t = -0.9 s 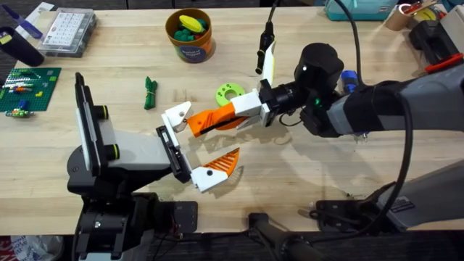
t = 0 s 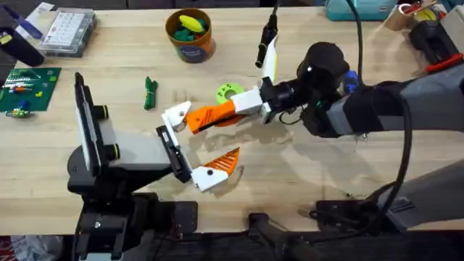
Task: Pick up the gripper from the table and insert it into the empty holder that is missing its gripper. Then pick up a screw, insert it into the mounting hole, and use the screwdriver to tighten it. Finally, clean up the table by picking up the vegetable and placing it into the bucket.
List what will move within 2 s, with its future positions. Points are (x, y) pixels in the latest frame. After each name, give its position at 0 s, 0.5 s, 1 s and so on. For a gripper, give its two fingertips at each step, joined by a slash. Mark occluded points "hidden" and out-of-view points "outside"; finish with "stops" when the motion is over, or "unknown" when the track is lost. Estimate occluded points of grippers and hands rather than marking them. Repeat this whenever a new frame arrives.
orange gripper finger: (220, 117) (219, 116) (213, 114) (209, 114) (206, 114)
right gripper: (192, 131)/(196, 133) (191, 129)/(195, 131) (184, 127)/(187, 129) (179, 129)/(182, 131) (176, 129)/(179, 131)

